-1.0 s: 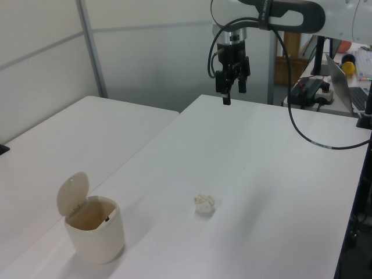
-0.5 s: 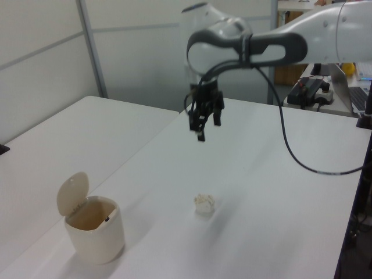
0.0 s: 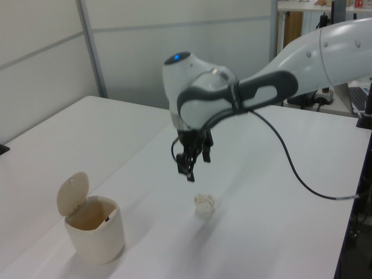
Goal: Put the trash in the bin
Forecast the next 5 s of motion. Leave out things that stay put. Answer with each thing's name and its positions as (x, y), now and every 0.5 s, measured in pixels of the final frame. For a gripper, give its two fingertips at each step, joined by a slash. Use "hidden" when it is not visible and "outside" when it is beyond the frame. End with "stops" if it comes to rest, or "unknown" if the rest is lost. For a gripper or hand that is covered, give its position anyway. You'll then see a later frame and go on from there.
crumpled white paper ball: (204, 204) (204, 204) (204, 204) (205, 204) (195, 182) (160, 168) (126, 187) (105, 210) hidden hidden hidden
gripper: (207, 162)/(192, 180) (205, 189)/(191, 209) (208, 195)/(195, 215) (208, 201)/(201, 211) (195, 182)/(191, 187) (163, 162)/(160, 164) (121, 187)/(116, 189) (106, 212)/(92, 215) (108, 198)/(78, 203) (143, 178)/(113, 192) (195, 145)/(178, 163)

